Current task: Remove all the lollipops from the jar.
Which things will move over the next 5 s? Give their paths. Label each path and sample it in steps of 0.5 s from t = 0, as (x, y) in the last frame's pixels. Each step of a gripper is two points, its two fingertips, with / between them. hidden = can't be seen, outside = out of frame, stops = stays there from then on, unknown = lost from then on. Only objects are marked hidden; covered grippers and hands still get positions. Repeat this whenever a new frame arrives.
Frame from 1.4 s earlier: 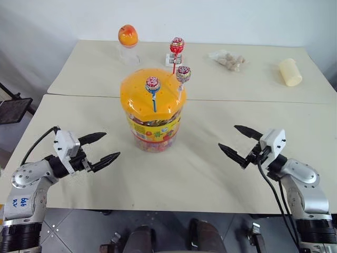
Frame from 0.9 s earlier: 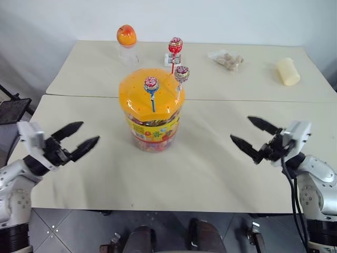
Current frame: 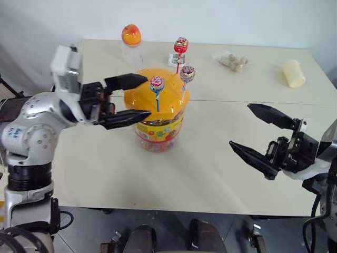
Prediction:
blue lollipop: (157, 91) (159, 90) (119, 69) (83, 98) (80, 141) (78, 158) (75, 159) (75, 159) (73, 160) stops
purple lollipop with white stick: (186, 81) (189, 79) (186, 79) (186, 80) (187, 80) (187, 80) (183, 80) (248, 92) (264, 150) (261, 145) (261, 145)
red lollipop: (180, 53) (183, 52) (179, 53) (179, 53) (180, 53) (181, 53) (177, 53) (178, 52) (174, 52) stops
left gripper: (148, 79)/(152, 112) (164, 89)/(167, 104) (127, 70)/(129, 73) (87, 93)/(91, 97) (74, 121)/(83, 130) (77, 107)/(86, 121) (92, 84)/(99, 102) (114, 102)/(117, 131) (122, 122)/(122, 156) (86, 81)/(94, 105) (87, 85)/(95, 103)
right gripper: (247, 105)/(229, 142) (245, 109)/(227, 148) (231, 112)/(219, 155) (211, 116)/(206, 158) (203, 99)/(195, 133) (193, 82)/(184, 104) (180, 84)/(177, 90) (243, 96)/(241, 98) (266, 148)/(263, 152) (236, 56)/(229, 74) (175, 53)/(165, 63)

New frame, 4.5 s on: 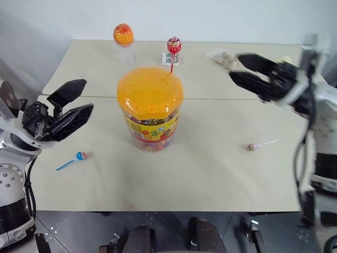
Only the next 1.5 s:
red lollipop: (173, 52) (172, 52) (203, 27) (237, 22)
left gripper: (86, 81)/(94, 105) (87, 85)/(95, 103) (94, 84)/(102, 107) (108, 96)/(114, 123)
right gripper: (236, 56)/(229, 74) (175, 53)/(165, 63) (202, 32)/(198, 38) (233, 28)/(232, 32)

